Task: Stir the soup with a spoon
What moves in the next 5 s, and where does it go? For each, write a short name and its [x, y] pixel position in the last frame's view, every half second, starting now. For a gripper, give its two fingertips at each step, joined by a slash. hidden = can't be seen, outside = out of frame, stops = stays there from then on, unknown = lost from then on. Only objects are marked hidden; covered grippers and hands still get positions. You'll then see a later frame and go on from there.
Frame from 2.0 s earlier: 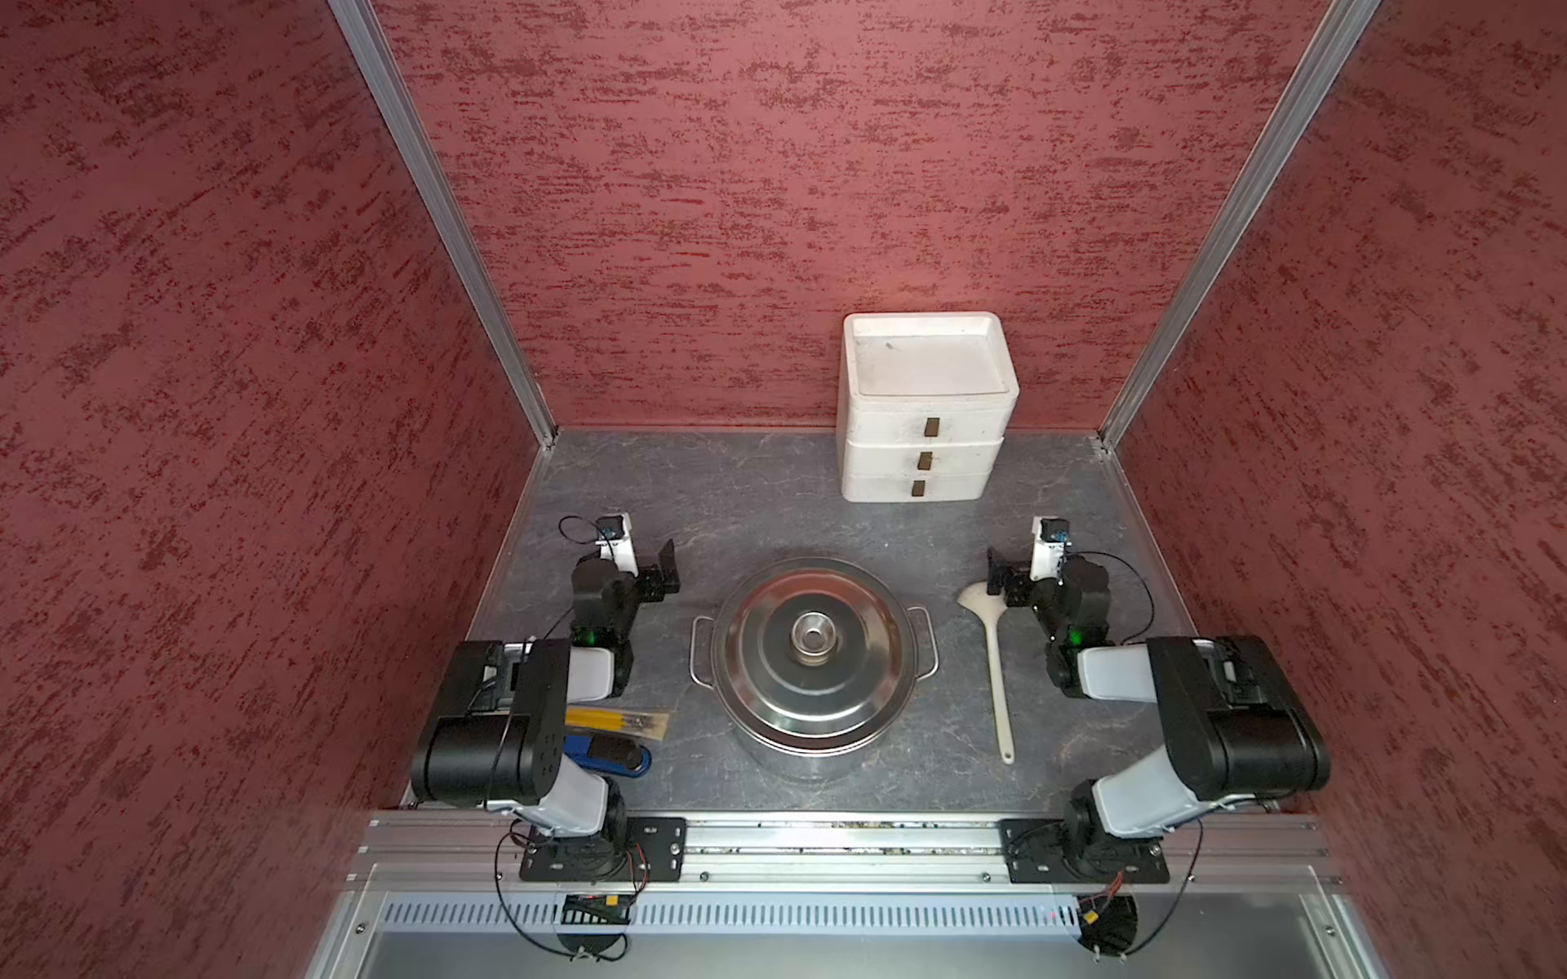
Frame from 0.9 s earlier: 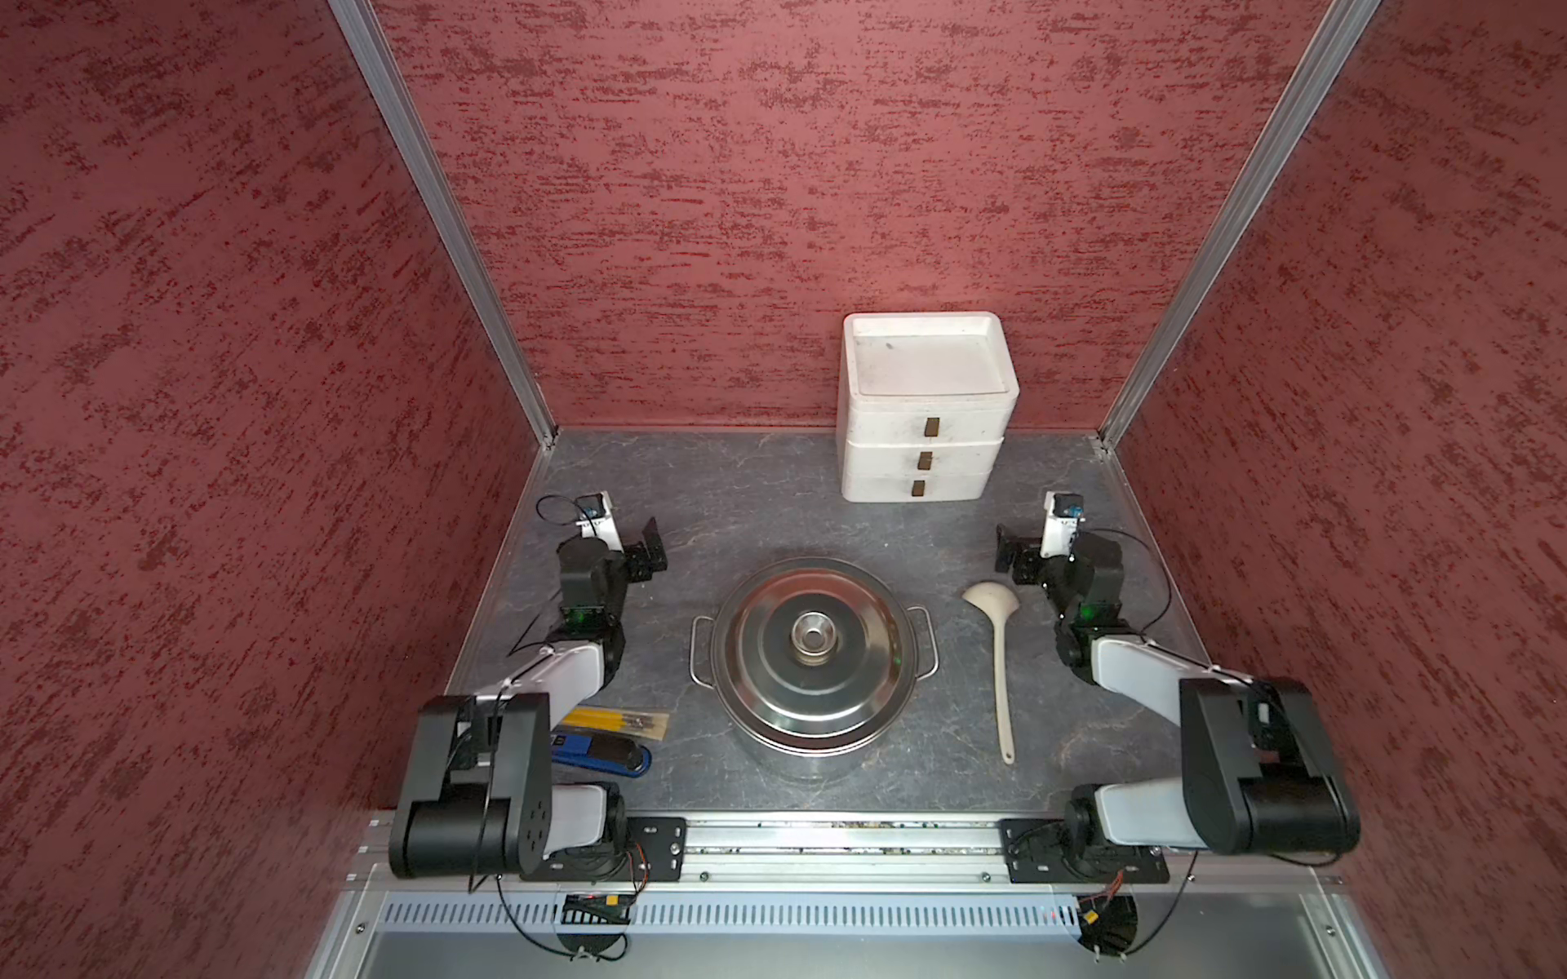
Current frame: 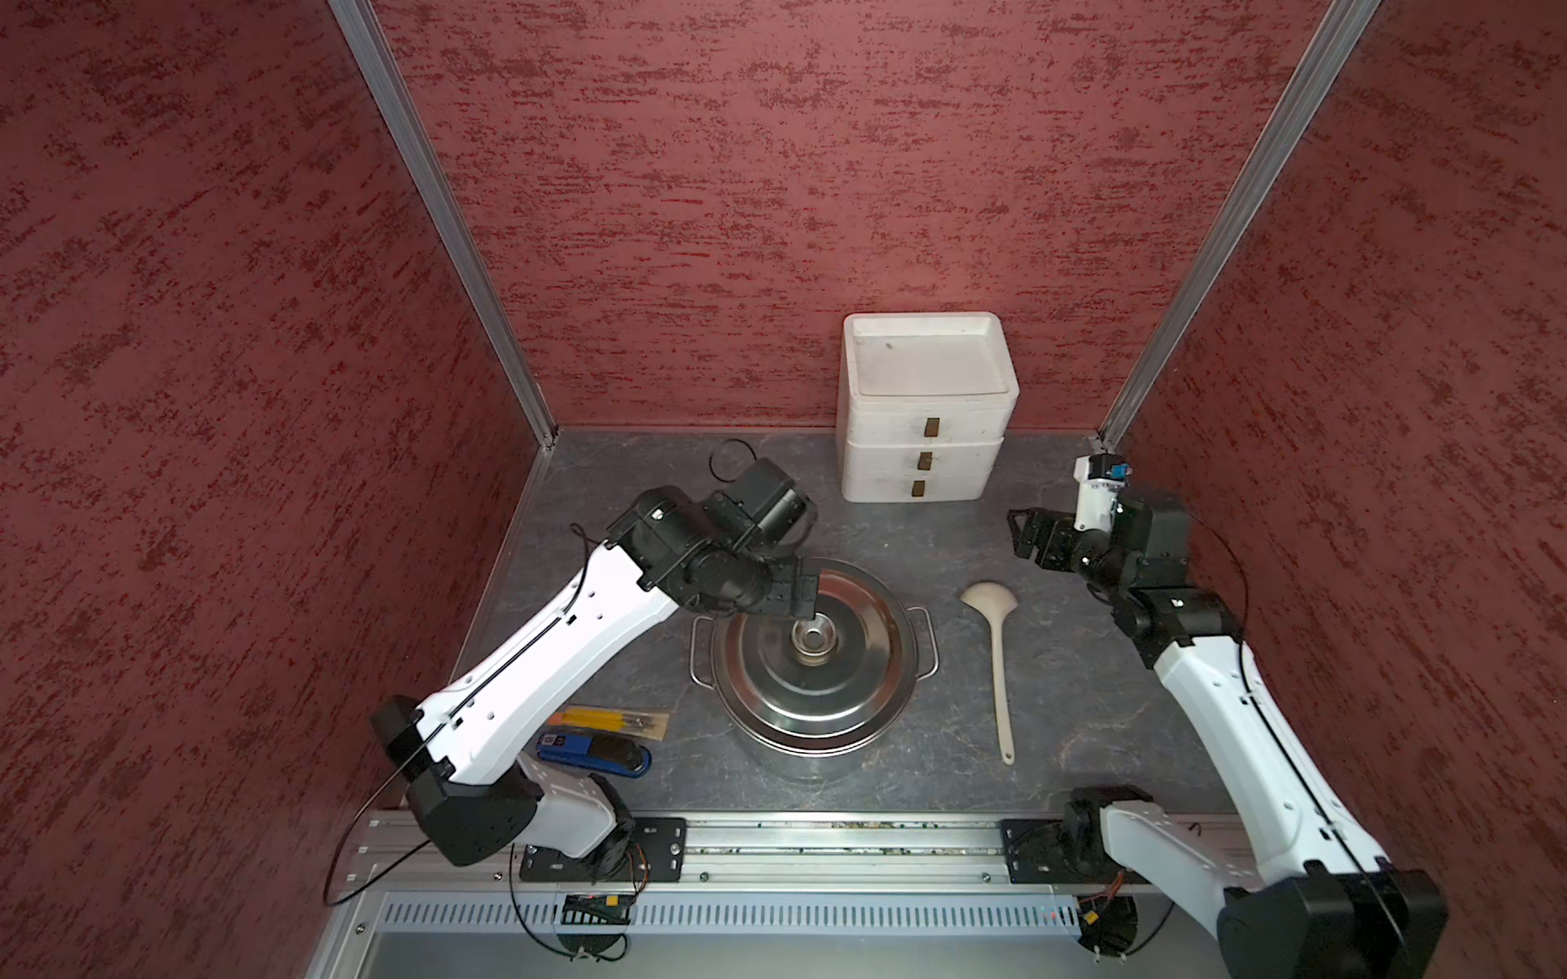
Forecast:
steel pot lid: [813, 649] [813, 649] [813, 649] [815, 647] [823, 637] [783, 514] [731, 487] [713, 482] [713, 503] stops
robot's left gripper: [734, 592]/[808, 597] [767, 652]/[842, 664] [769, 632]/[835, 645] [783, 634]/[834, 647] [792, 636]/[834, 646] [752, 512]/[795, 506] [689, 465]/[722, 454] [694, 484]/[724, 473] [695, 504]/[724, 493] [689, 510]/[729, 494] [662, 474]/[713, 452]
robot's right gripper: [1011, 513]/[1065, 521] [1011, 528]/[1064, 538] [1018, 539]/[1071, 550] [1021, 542]/[1072, 554] [1024, 547]/[1074, 561] [1026, 549]/[1077, 563] [1031, 561]/[1081, 576] [1036, 585]/[1084, 605] [1034, 600]/[1079, 624] [1023, 619]/[1069, 643] [997, 646]/[1034, 669]

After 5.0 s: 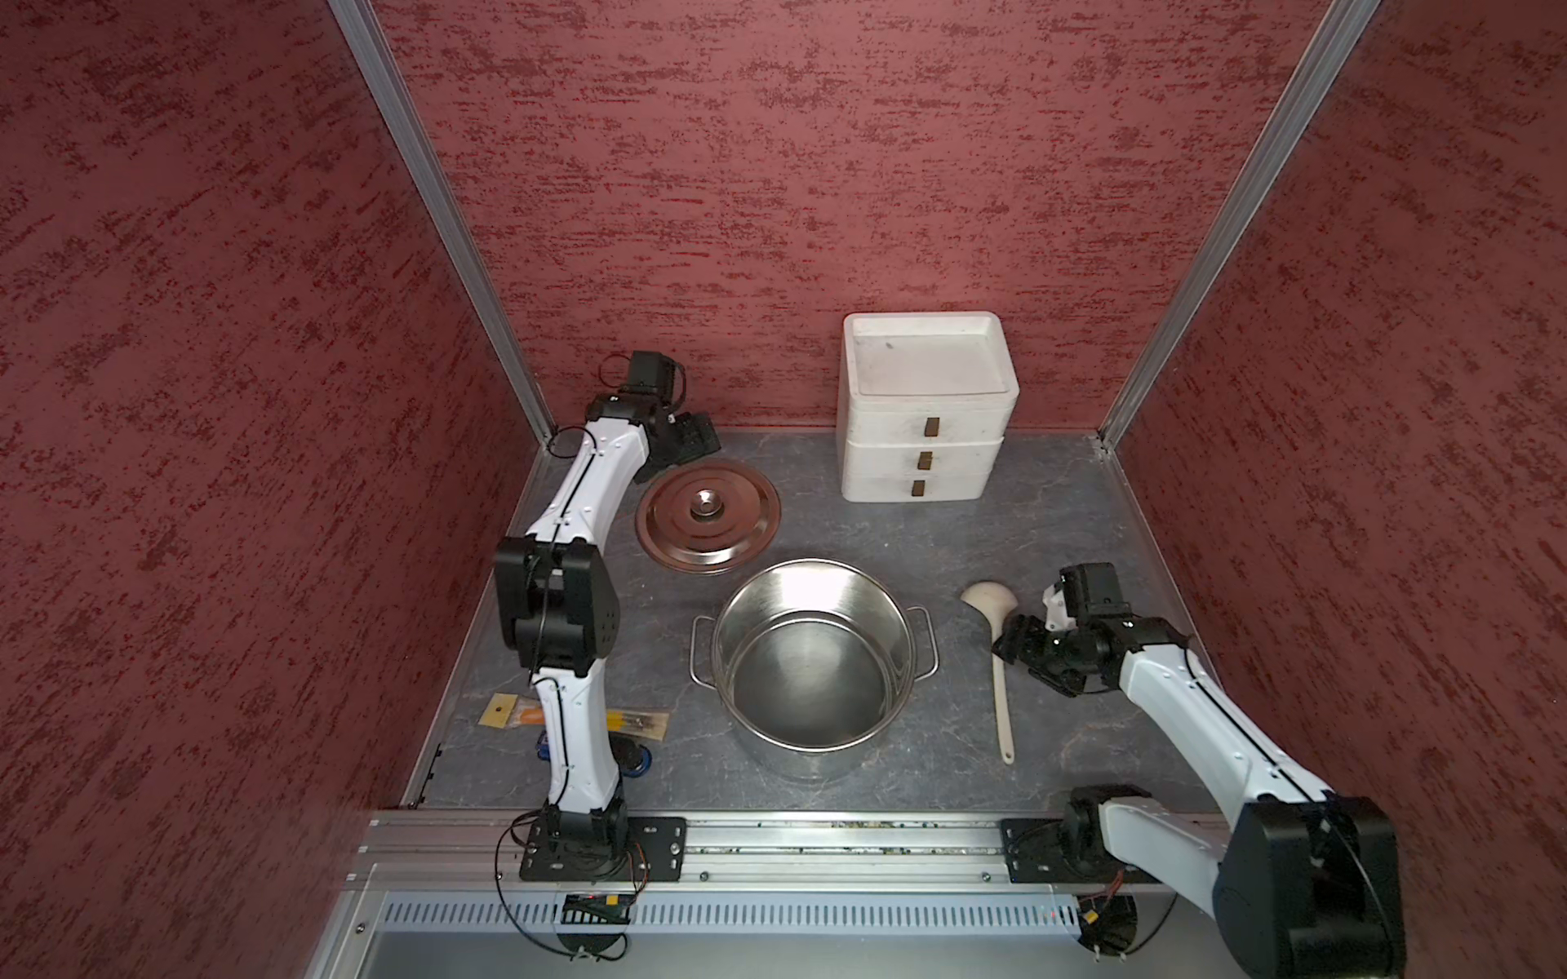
beige spoon: [994, 653] [994, 653] [1001, 612] [995, 539] [953, 541] [930, 546] [912, 527] [787, 618] [757, 667] [774, 653] [835, 634]
robot's left gripper: [658, 467]/[710, 445] [666, 437]/[731, 453] [828, 546]/[855, 621] [895, 578]/[895, 648] [959, 594]/[957, 647] [979, 621]/[979, 625] [972, 578]/[974, 584] [850, 517]/[855, 522] [812, 593]/[817, 596] [813, 568]/[818, 571] [883, 554]/[887, 558]
robot's right gripper: [994, 647]/[1031, 669] [976, 645]/[1000, 658] [984, 617]/[988, 619] [973, 525]/[975, 526] [932, 538]/[932, 541] [914, 545]/[914, 549] [926, 538]/[937, 567] [1013, 566]/[1053, 585] stops

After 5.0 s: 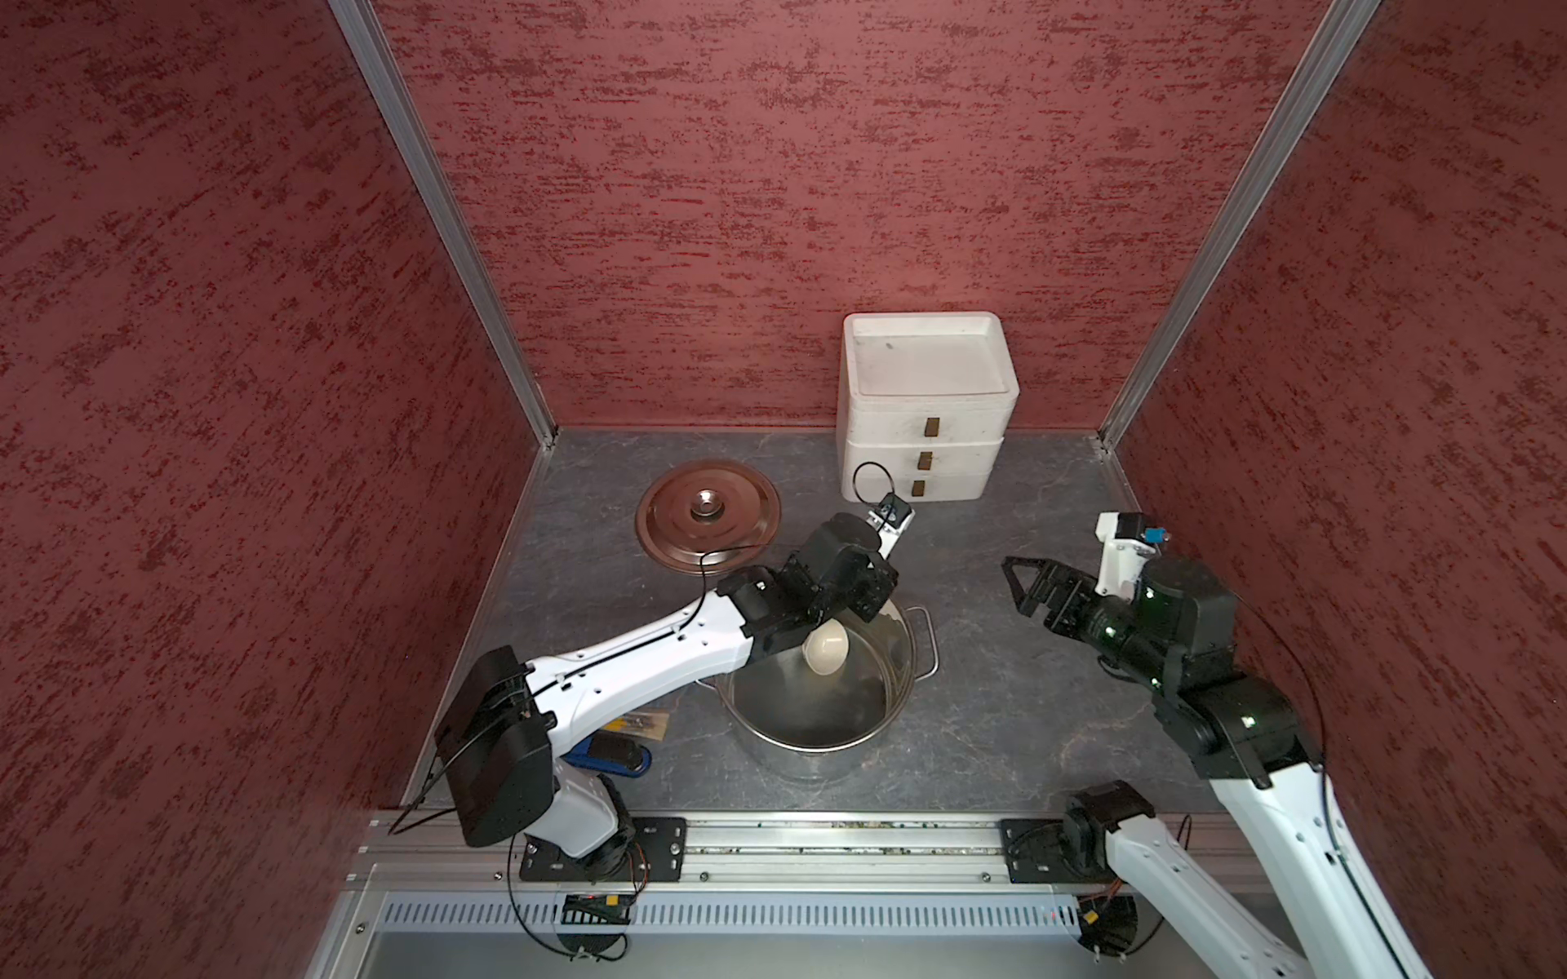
beige spoon: [835, 634] [869, 688] [829, 708] [782, 684] [800, 657] [867, 661] [843, 711] [773, 693] [780, 646] [848, 639] [870, 708]
robot's left gripper: [883, 554]/[887, 558] [936, 617]/[940, 622] [898, 666]/[901, 671] [802, 609]/[806, 612] [839, 552]/[844, 555] [923, 593]/[927, 598] [917, 653]/[921, 658] [804, 608]/[809, 611] [809, 561]/[813, 564] [908, 562]/[912, 566] [944, 647]/[947, 653]

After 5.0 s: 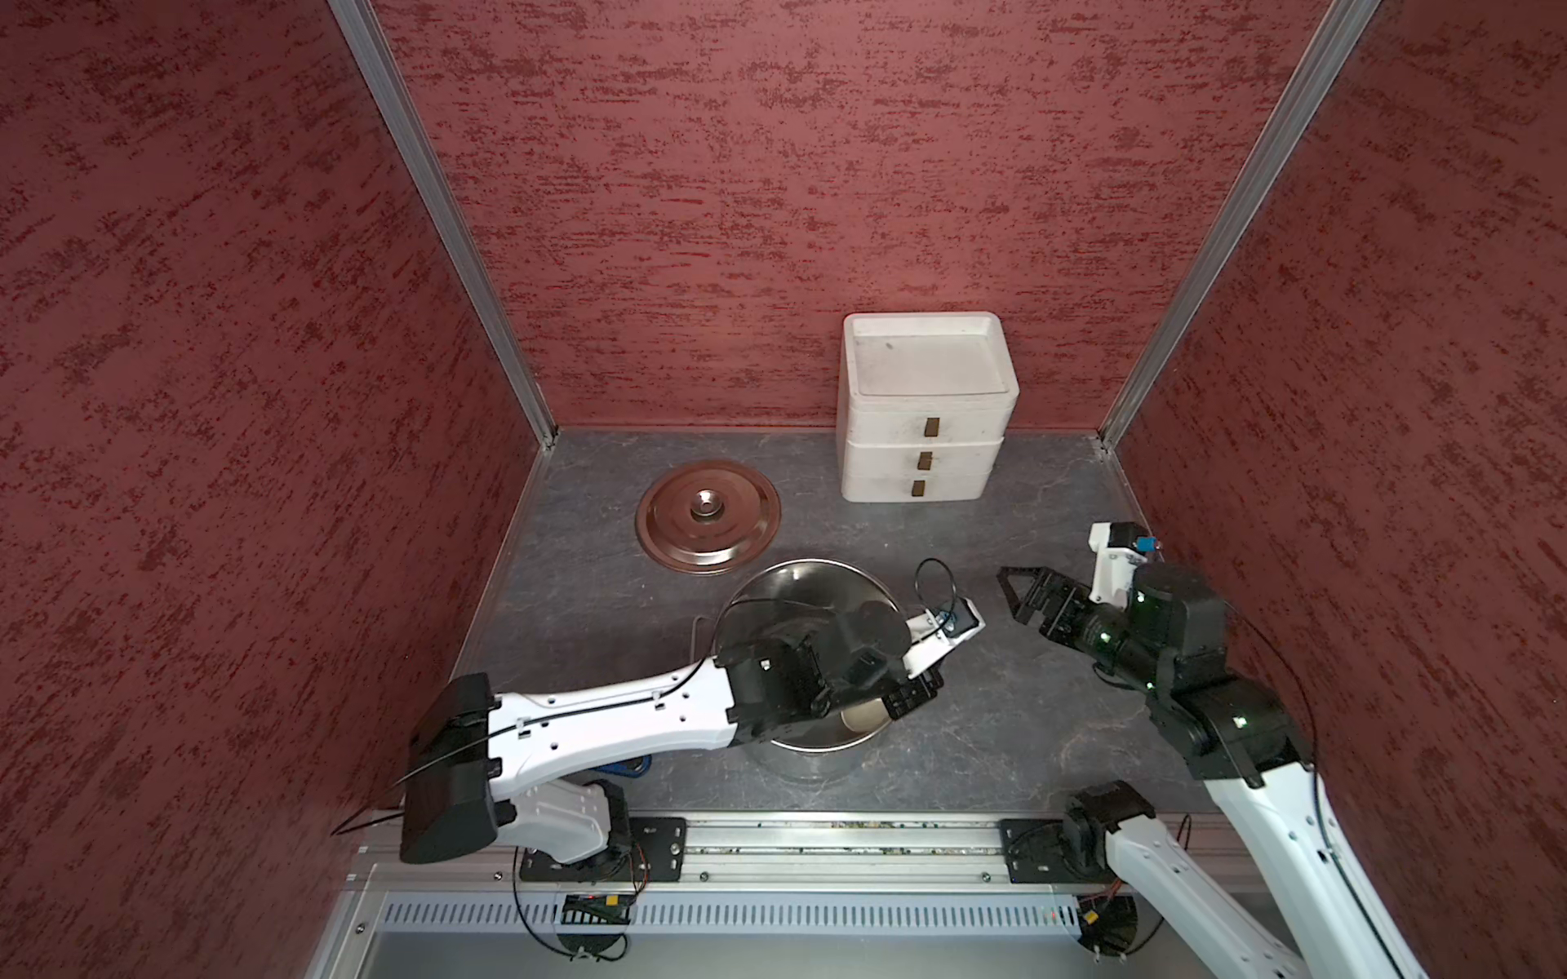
beige spoon: [874, 707] [822, 715] [794, 664] [822, 648] [877, 678] [835, 722] [766, 697] [771, 658] [847, 640] [870, 717] [792, 731]
robot's left gripper: [946, 642]/[949, 648] [861, 652]/[865, 657] [797, 583]/[801, 587] [876, 551]/[879, 555] [935, 610]/[938, 615] [891, 665]/[894, 670] [788, 618]/[793, 622] [802, 580]/[806, 583] [891, 569]/[894, 573] [937, 669]/[939, 675] [840, 682]/[843, 687]

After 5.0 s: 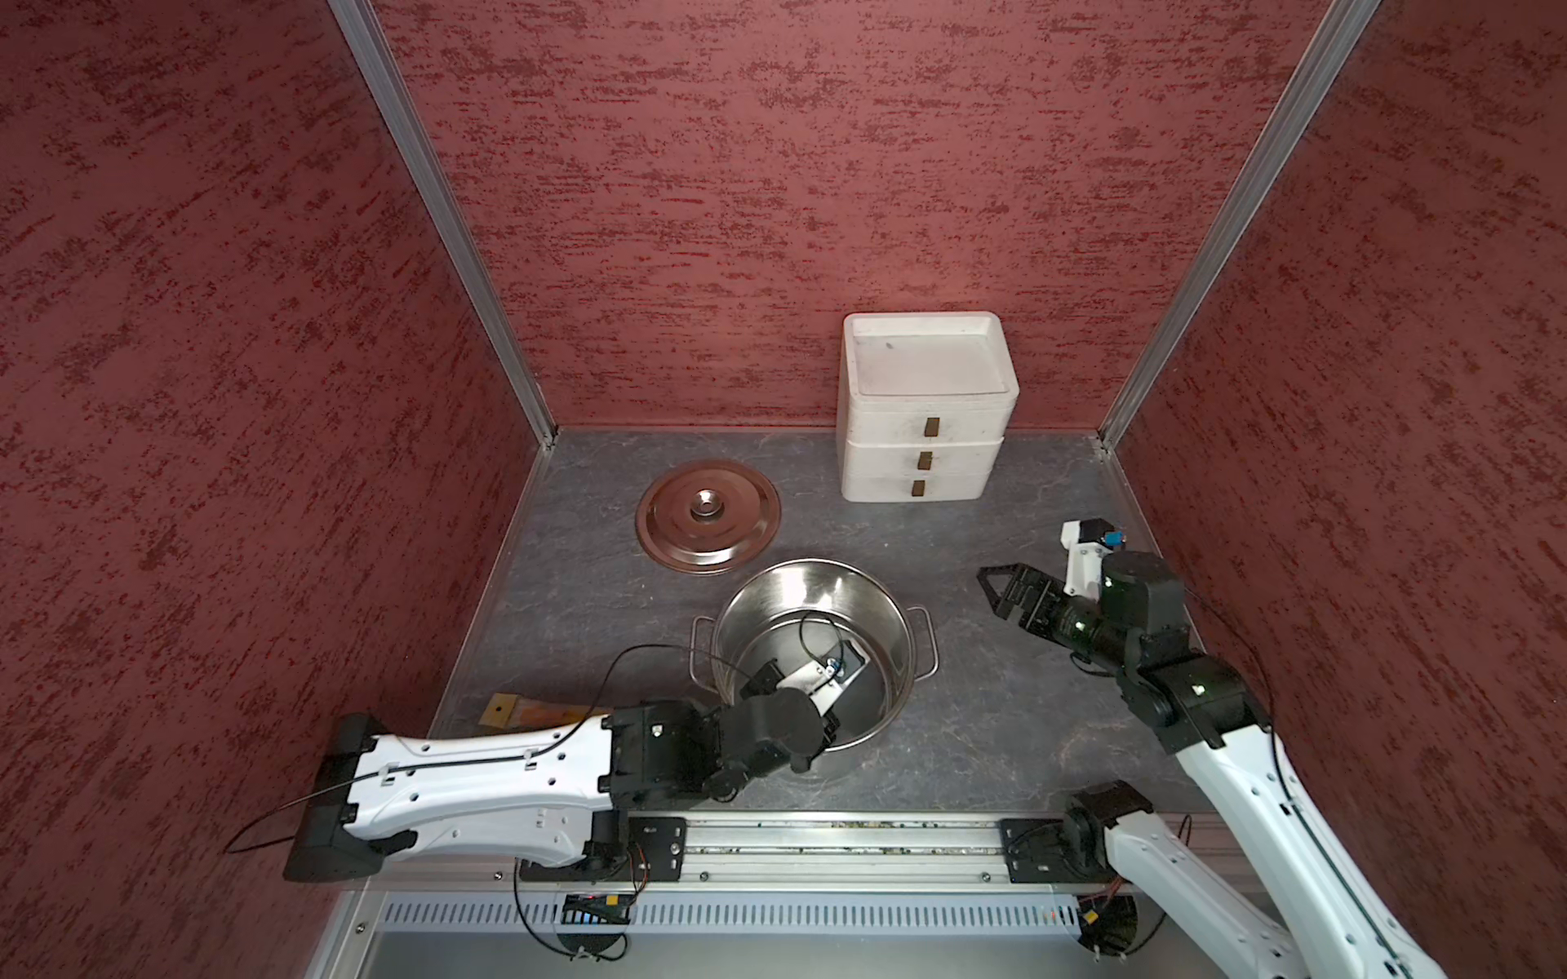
beige spoon: [786, 732] [769, 676] [824, 641] [874, 671] [848, 716] [759, 694] [769, 638] [845, 634] [848, 710] [788, 716] [752, 662]
robot's left gripper: [832, 676]/[836, 681] [784, 594]/[789, 597] [854, 550]/[858, 554] [942, 609]/[945, 614] [900, 677]/[904, 682] [776, 618]/[781, 621] [792, 558]/[796, 560] [890, 565]/[894, 569] [909, 651]/[913, 656] [801, 652]/[806, 656] [765, 583]/[769, 585]

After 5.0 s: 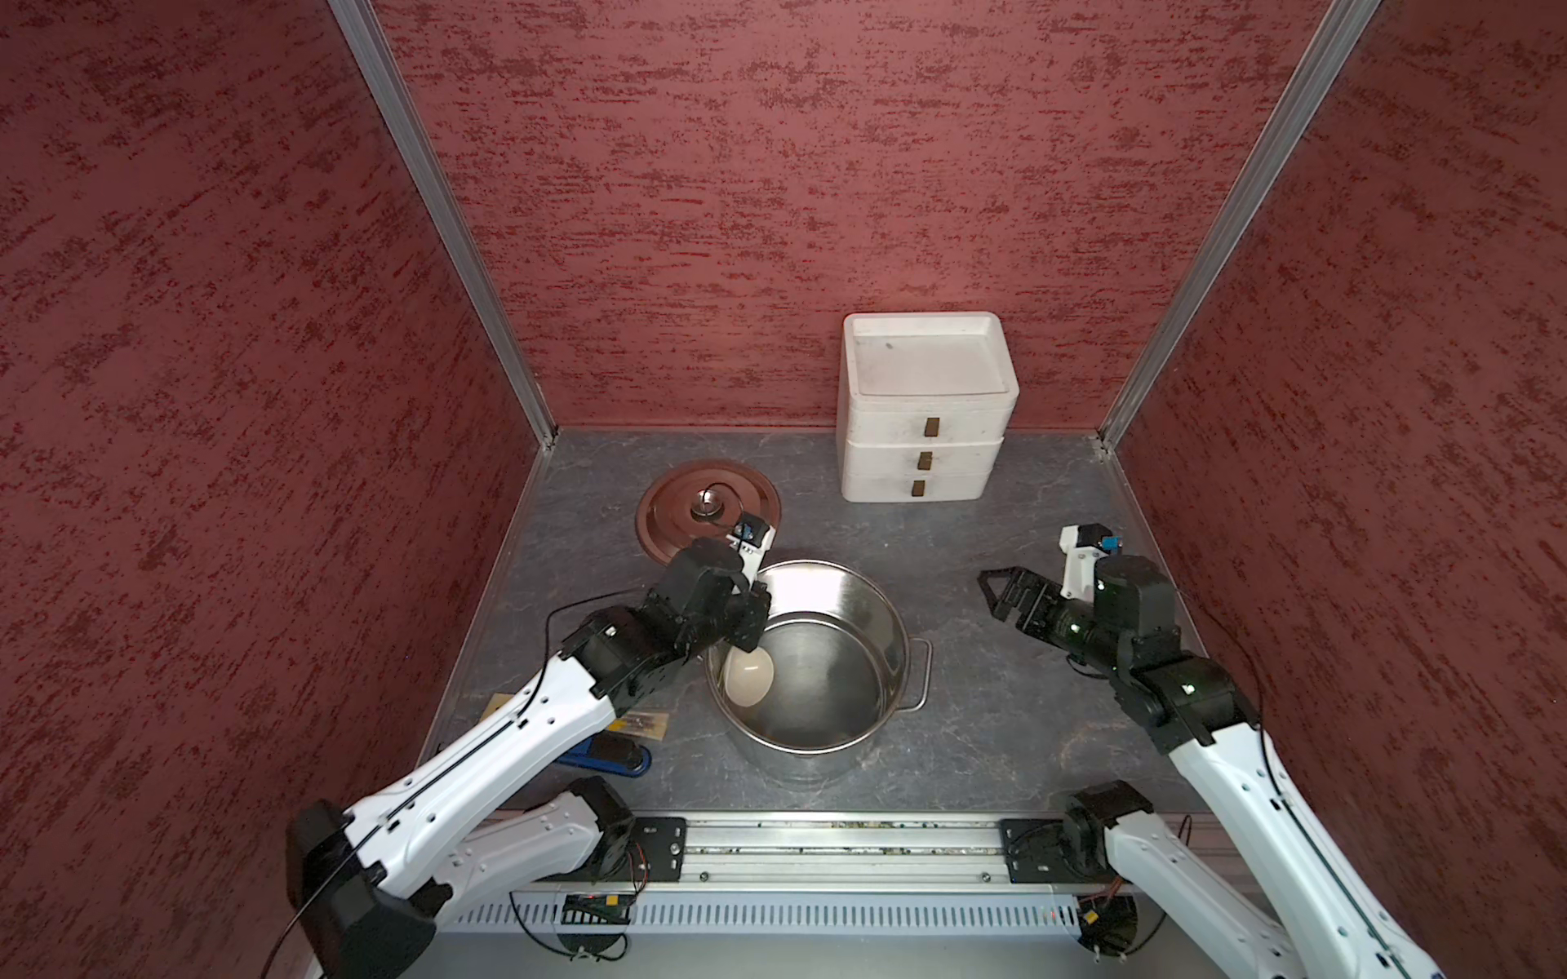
beige spoon: [747, 663] [830, 644] [848, 713] [788, 720] [761, 672] [834, 642] [851, 709] [797, 718] [754, 671] [825, 625] [864, 700]
robot's left gripper: [760, 587]/[765, 590] [862, 545]/[866, 548] [915, 661]/[918, 667] [816, 661]/[820, 665] [777, 596]/[782, 599] [862, 565]/[866, 568] [911, 650]/[914, 656] [838, 682]/[842, 687] [769, 595]/[773, 598] [850, 549]/[855, 552] [911, 628]/[914, 633]

